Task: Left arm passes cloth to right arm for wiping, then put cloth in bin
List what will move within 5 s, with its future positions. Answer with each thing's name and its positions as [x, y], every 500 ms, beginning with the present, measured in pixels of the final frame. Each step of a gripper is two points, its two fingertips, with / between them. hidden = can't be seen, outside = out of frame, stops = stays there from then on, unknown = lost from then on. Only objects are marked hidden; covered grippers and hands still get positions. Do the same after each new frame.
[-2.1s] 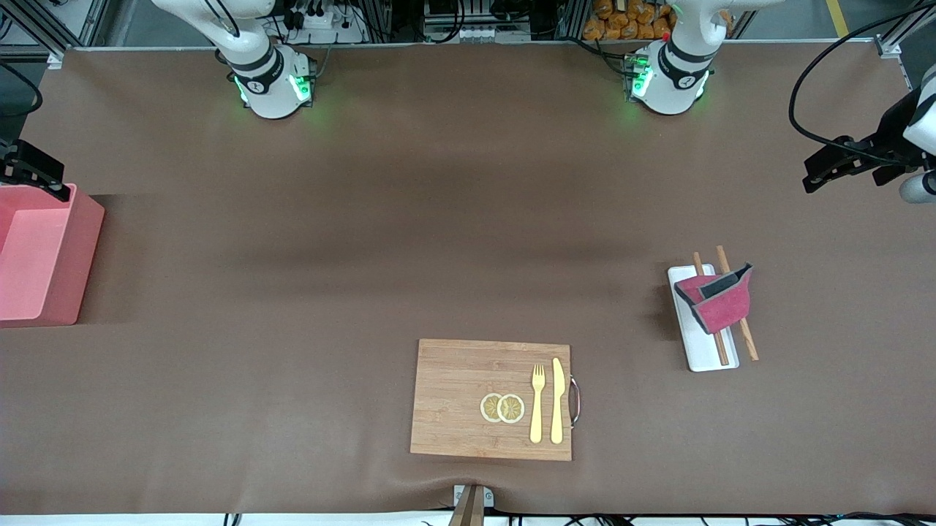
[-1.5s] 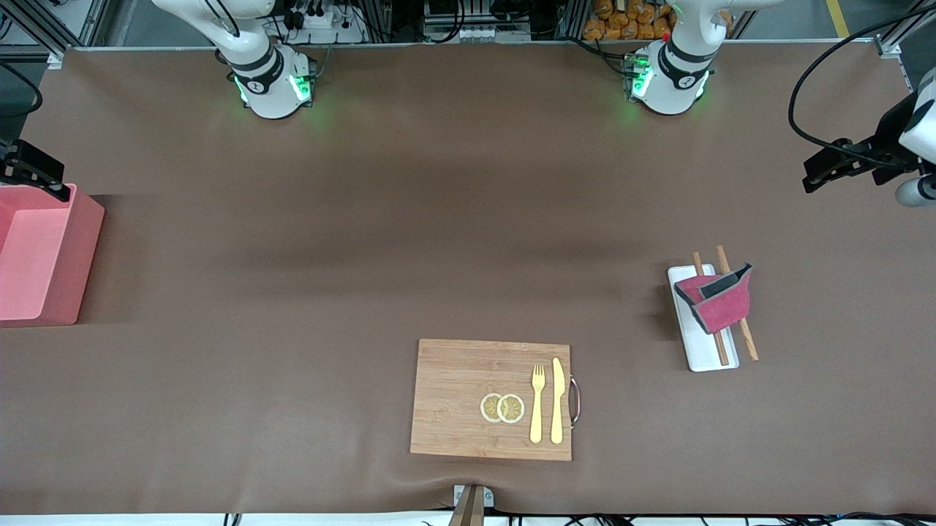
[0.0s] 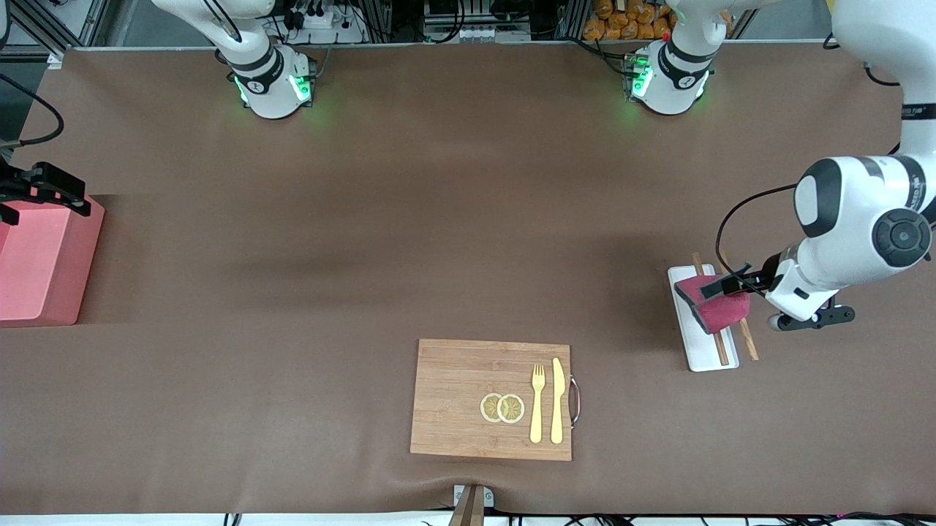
pink and grey cloth: [715, 300] [715, 300] [715, 300] [715, 300] [715, 300] [716, 301] [716, 303] [698, 297] [655, 283] [571, 270] [495, 269]
robot's left gripper: [727, 291]/[766, 285] [725, 295]/[759, 290] [722, 298]/[754, 293] [721, 300]/[750, 296] [724, 302]/[745, 299] [731, 303]/[742, 301] [737, 304]/[740, 303] [715, 301]/[719, 301] [664, 285]/[667, 284] [575, 268]/[578, 267] [502, 268]/[505, 267]
robot's right gripper: [19, 219]/[86, 211] [27, 220]/[93, 211] [39, 222]/[105, 211] [53, 232]/[116, 221] [65, 235]/[124, 224] [69, 238]/[128, 227] [73, 239]/[130, 228] [111, 225]/[160, 219] [203, 191]/[247, 207] [291, 187]/[320, 223] [371, 224]/[388, 269]

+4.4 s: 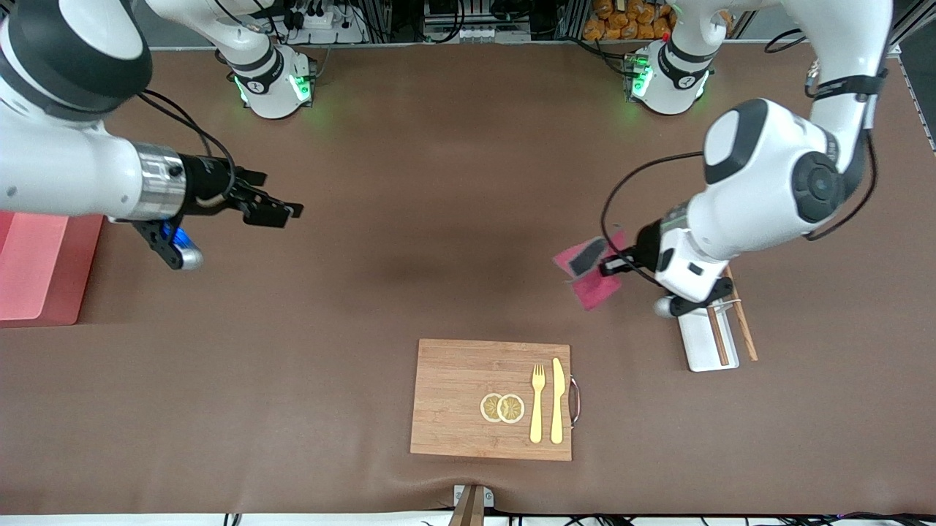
pink and grey cloth: [592, 270] [512, 270] [455, 266] [441, 263] [439, 264] [399, 276] [334, 290] [224, 295] [120, 300] [210, 307] [297, 293]
robot's left gripper: [600, 271]/[603, 270] [522, 270]/[524, 268] [452, 266]/[453, 264] [439, 276]/[440, 273] [441, 291]/[449, 269] [487, 305]/[505, 267] [540, 294]/[568, 259] [635, 280]/[671, 252] [707, 256]/[752, 233] [769, 226]/[823, 215] [790, 210]/[848, 202]
robot's right gripper: [269, 180]/[302, 210] [352, 214]/[371, 258] [416, 235]/[432, 278] [435, 242]/[444, 264] [437, 254]/[437, 255] [383, 273]/[384, 273] [311, 297]/[312, 298] [185, 312]/[185, 312] [98, 318]/[99, 318] [193, 321]/[194, 321] [293, 296]/[293, 296]

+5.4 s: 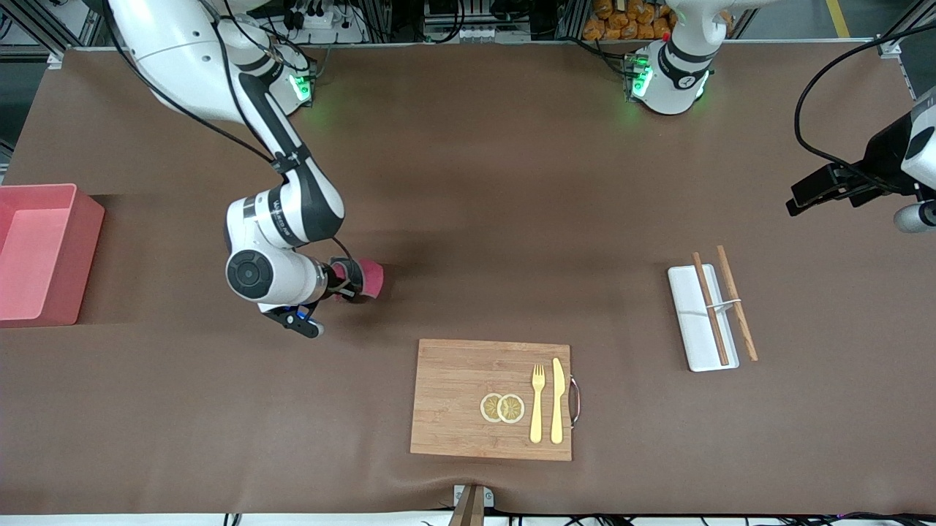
pink and grey cloth: [360, 279] [299, 289] [180, 275] [41, 238] [17, 246] [26, 266] hidden hidden hidden [28, 270] [28, 270]
robot's left gripper: [792, 211]/[848, 202] [791, 211]/[848, 202] [791, 213]/[847, 204] [788, 214]/[843, 205] [786, 215]/[841, 206] [786, 215]/[841, 206] [787, 215]/[842, 206] [785, 215]/[841, 206] [796, 214]/[855, 204] [799, 202]/[859, 191] [801, 193]/[861, 182]
robot's right gripper: [342, 284]/[343, 284] [281, 295]/[282, 295] [165, 286]/[167, 287] [14, 254]/[15, 254] outside outside outside/[6, 271] [25, 278]/[79, 272] [89, 268]/[141, 267] [81, 243]/[133, 246] [43, 211]/[96, 217]

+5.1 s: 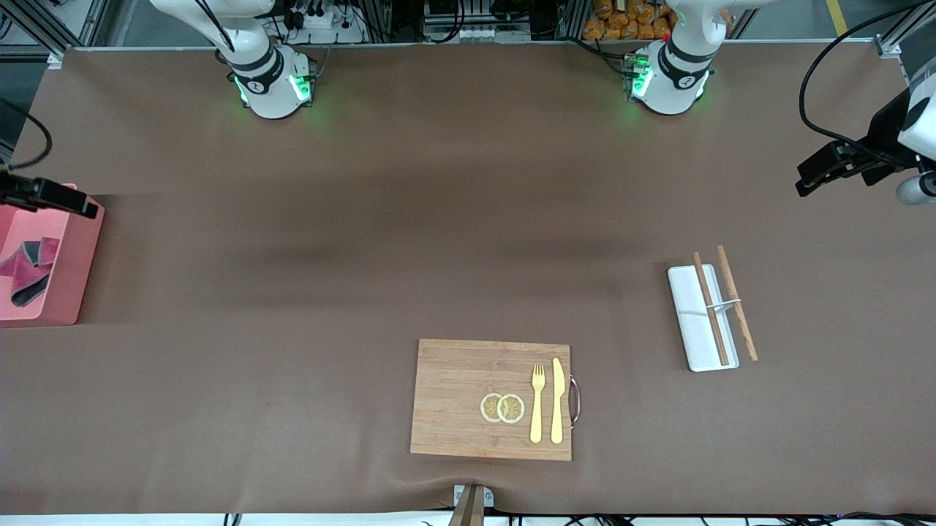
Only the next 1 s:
robot's right gripper: [40, 206]/[94, 212] [41, 190]/[94, 195] [18, 192]/[77, 195]

